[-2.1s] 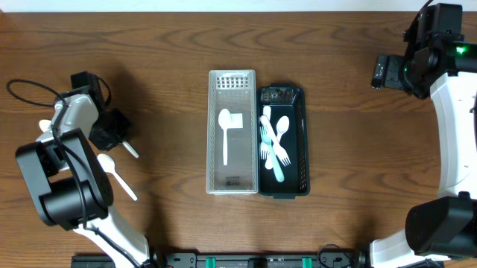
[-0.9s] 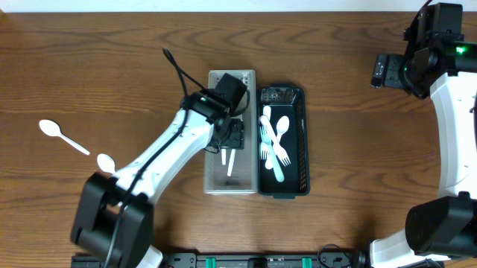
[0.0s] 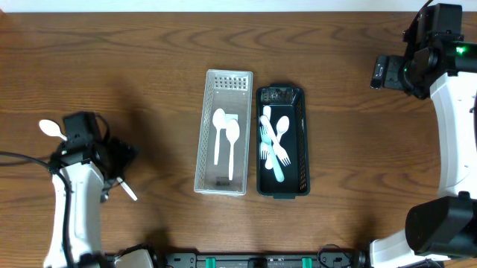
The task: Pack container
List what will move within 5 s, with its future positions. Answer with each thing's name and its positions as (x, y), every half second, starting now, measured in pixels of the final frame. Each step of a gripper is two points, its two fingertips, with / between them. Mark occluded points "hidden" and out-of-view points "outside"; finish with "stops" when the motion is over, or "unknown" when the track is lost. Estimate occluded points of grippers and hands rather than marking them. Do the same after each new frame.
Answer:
white plastic spoon: (117, 176) (117, 176) (117, 176) (117, 177) (123, 154) (184, 123) (219, 147) (221, 158) stops
robot's left gripper: (104, 188)/(127, 158) (109, 196)/(129, 167) (109, 186)/(122, 170) (116, 178)/(117, 176) (121, 169)/(121, 169) (186, 103)/(186, 103) (214, 132)/(237, 134) (126, 93)/(161, 87) (45, 141)/(68, 114) (54, 153)/(72, 127) (59, 154)/(75, 130)

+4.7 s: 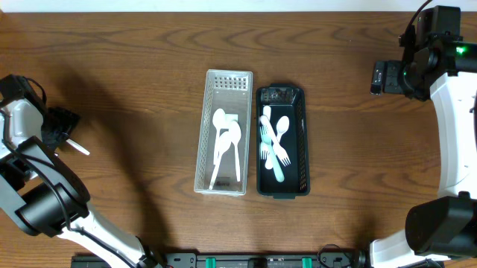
white plastic spoon: (64, 137) (64, 137) (64, 137) (67, 141) (70, 144) (136, 97) (230, 127) (230, 133) (231, 138) stops
robot's left gripper: (55, 153)/(73, 128) (60, 154)/(76, 130) (62, 151)/(75, 131) (72, 145)/(73, 143) (79, 148)/(79, 147) (142, 105)/(143, 104) (230, 130)/(231, 131) (217, 133)/(231, 136) (194, 119)/(228, 128) (101, 32)/(144, 20) (89, 54)/(133, 45)
robot's right gripper: (375, 84)/(417, 88) (374, 87)/(416, 90) (374, 91)/(416, 94) (374, 91)/(416, 94) (374, 91)/(416, 93) (375, 80)/(417, 83) (368, 86)/(407, 89) (367, 88)/(405, 91) (368, 85)/(403, 88) (362, 13)/(405, 13) (416, 43)/(464, 49)

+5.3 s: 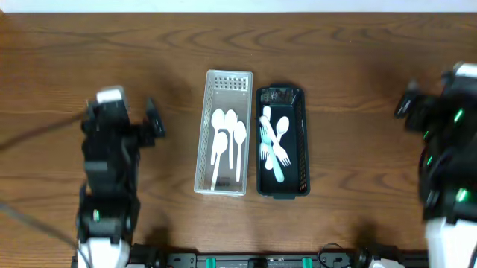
robot's left gripper: (105, 103)/(149, 97) (108, 135)/(152, 129) (108, 135)/(152, 130) (108, 135)/(152, 130) (108, 135)/(152, 130) (108, 135)/(152, 130) (108, 135)/(152, 130) (111, 159)/(154, 154) (108, 147)/(152, 142) (115, 153)/(156, 149) (116, 154)/(157, 149)
robot's right gripper: (408, 83)/(460, 91) (380, 134)/(426, 141) (371, 157)/(415, 162) (366, 177)/(412, 179) (349, 149)/(393, 145) (340, 151)/(382, 146) stops

